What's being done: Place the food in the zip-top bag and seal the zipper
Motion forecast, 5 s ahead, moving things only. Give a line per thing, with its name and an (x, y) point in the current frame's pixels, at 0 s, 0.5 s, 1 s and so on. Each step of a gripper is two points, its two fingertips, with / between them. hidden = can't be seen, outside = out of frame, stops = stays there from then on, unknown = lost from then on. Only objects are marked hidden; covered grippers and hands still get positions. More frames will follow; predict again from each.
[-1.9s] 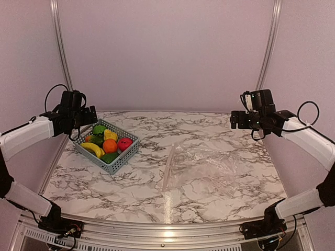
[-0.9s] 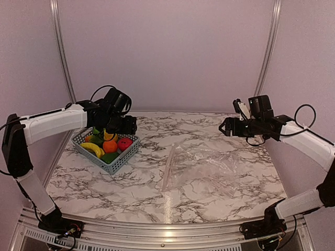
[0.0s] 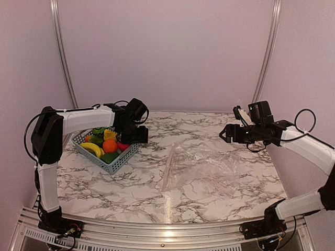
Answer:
grey plastic basket: (106, 146) (118, 154) (123, 157) stops
yellow pear: (110, 136) (127, 147) (134, 152) stops
orange: (110, 146) (120, 158) (124, 163) stops
red apple: (125, 144) hidden (138, 168) stops
yellow bananas: (93, 150) (105, 153) (109, 155) stops
green avocado: (110, 158) (113, 168) (113, 172) stops
green-orange mango: (94, 140) hidden (118, 146) stops
small toy watermelon: (99, 131) hidden hidden (130, 139) hidden hidden (130, 139) stops
robot's left gripper: (133, 142)/(147, 142) (143, 156)/(155, 158) (131, 160)/(146, 164) (159, 138)/(175, 140) (163, 154)/(181, 153) (161, 157)/(177, 157) (145, 139)/(162, 138) (136, 138)/(153, 137) (124, 132)/(141, 129) (119, 131)/(136, 128) (116, 135)/(133, 132)
robot's right gripper: (220, 135)/(233, 136) (218, 136)/(232, 137) (215, 138)/(228, 140) (206, 135)/(219, 136) (221, 142)/(234, 142) (230, 165)/(243, 165) (231, 158)/(231, 158) (214, 130)/(223, 127) (187, 166)/(191, 162) (182, 189)/(187, 180) (185, 190)/(189, 182)

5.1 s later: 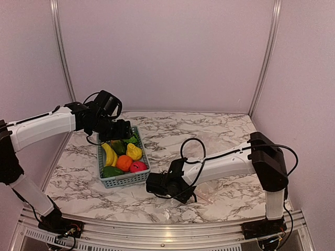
clear zip-top bag: (199, 166) (198, 149) (192, 132) (181, 133) (178, 132) (177, 131) (174, 128) (175, 125) (177, 126) (180, 125) (186, 122)
robot's left gripper: (116, 137)/(132, 135) (116, 134)/(132, 131) (149, 124)/(163, 121) (153, 119)/(166, 114) (150, 122)/(163, 117) (148, 123)/(162, 120) (157, 122)/(166, 119) (161, 123)/(161, 123) (167, 118)/(167, 118) (165, 120)/(165, 120) (166, 120)/(167, 120)
robot's right gripper: (187, 188)/(190, 183) (190, 150)/(190, 150) (184, 128)/(184, 128) (170, 128)/(170, 128) (172, 124)/(172, 124) (174, 122)/(174, 122) (172, 122)/(172, 122) (178, 111)/(181, 110) (175, 116)/(180, 114) (189, 109)/(189, 109) (191, 114)/(191, 114)

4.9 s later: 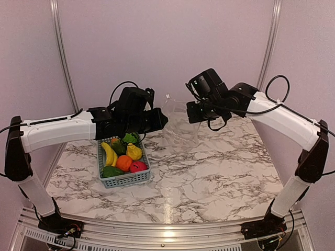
clear zip-top bag: (181, 125) (202, 114) (223, 102) (218, 117) (213, 131) stops
robot's left gripper: (165, 121)/(167, 120) (161, 115)/(176, 113) (131, 108)/(148, 106) (113, 140)/(129, 139) (121, 144)/(135, 142) (126, 146)/(138, 144) (126, 147)/(136, 146) (127, 145)/(133, 145) (127, 147)/(136, 146) stops
robot's right gripper: (193, 113)/(193, 113) (191, 113)/(191, 113) (227, 93)/(227, 93) (209, 127)/(209, 127) (203, 129)/(203, 129) (203, 128)/(203, 128) (203, 129)/(203, 129) (202, 129)/(202, 129) stops

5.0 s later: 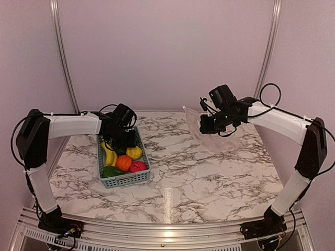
clear zip-top bag: (211, 132) (210, 133) (208, 135) (203, 133) (199, 132) (199, 133) (199, 137) (201, 135) (193, 134) stops
yellow pear: (134, 152) (135, 138) (136, 124) (162, 113) (179, 109) (178, 120) (179, 125) (183, 125) (180, 123) (179, 127) (180, 128)
robot's left gripper: (128, 145)/(136, 145) (130, 145)/(136, 144) (129, 118)/(135, 116) (155, 93)/(158, 91) (173, 104)/(176, 101) (169, 116)/(173, 114) (172, 118)/(177, 116) (175, 120)/(180, 118) (163, 103)/(177, 99) (155, 120)/(166, 117) (168, 129)/(170, 129)
robot's right gripper: (200, 130)/(200, 130) (200, 131)/(200, 131) (197, 134)/(197, 134) (190, 127)/(190, 127) (187, 125)/(187, 125) (188, 123)/(188, 123) (188, 122)/(188, 122) (186, 114)/(186, 114) (184, 114)/(184, 114) (182, 117)/(182, 117) (183, 117)/(183, 117)

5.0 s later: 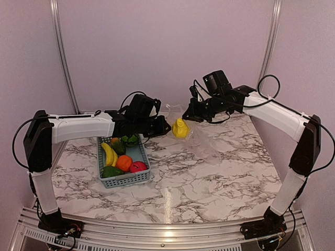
clear zip-top bag: (193, 134) (193, 130) (192, 122) (199, 116) (200, 112) (211, 103) (211, 111) (205, 120) (202, 121) stops
yellow pear: (180, 128) (183, 135) (184, 145) (195, 145) (200, 140) (210, 129) (220, 131) (222, 136) (221, 136) stops
orange: (124, 163) (124, 163) (124, 163) (124, 163) (124, 163) (124, 163) (124, 163) (124, 163) (124, 164) (123, 162) (134, 137)
robot's left gripper: (168, 129)/(170, 129) (170, 121)/(170, 121) (179, 95)/(179, 95) (167, 110)/(177, 105) (127, 121)/(146, 116) (111, 124)/(132, 118) (109, 132)/(127, 130) (117, 148)/(133, 148) (117, 160)/(132, 161) (117, 158)/(129, 161) (126, 134)/(138, 134)
robot's right gripper: (183, 117)/(183, 117) (197, 115)/(198, 115) (202, 104)/(202, 104) (214, 100)/(214, 100) (193, 106)/(193, 106) (220, 100)/(220, 100) (212, 103)/(212, 103) (200, 116)/(200, 116) (196, 116)/(196, 116) stops

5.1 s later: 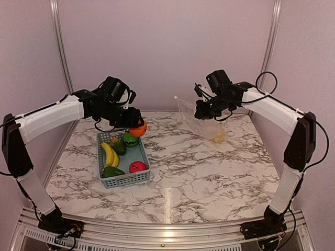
clear zip-top bag: (201, 121) (199, 122) (194, 117) (193, 119) (193, 127) (194, 120) (200, 116) (197, 121) (193, 125) stops
yellow pear: (219, 136) (214, 138) (202, 139) (203, 142) (205, 150) (202, 150) (202, 143) (208, 145) (210, 145) stops
orange: (137, 128) (169, 101) (181, 104) (180, 106) (182, 118) (197, 136) (198, 132) (202, 136) (204, 135) stops
robot's left gripper: (131, 124)/(143, 124) (162, 97)/(171, 95) (174, 102)/(183, 100) (169, 105)/(180, 101) (164, 108)/(182, 101) (143, 94)/(162, 87) (109, 109)/(128, 105) (118, 136)/(134, 137) (122, 158)/(138, 159) (126, 166)/(141, 166) (132, 168)/(145, 167)
robot's right gripper: (196, 116)/(196, 116) (193, 113)/(193, 113) (189, 107)/(189, 107) (188, 107)/(188, 107) (187, 105)/(187, 105) (196, 100)/(196, 100) (217, 90)/(217, 90) (199, 104)/(199, 104) (184, 117)/(184, 117) (184, 119)/(184, 119) (185, 122)/(185, 122)

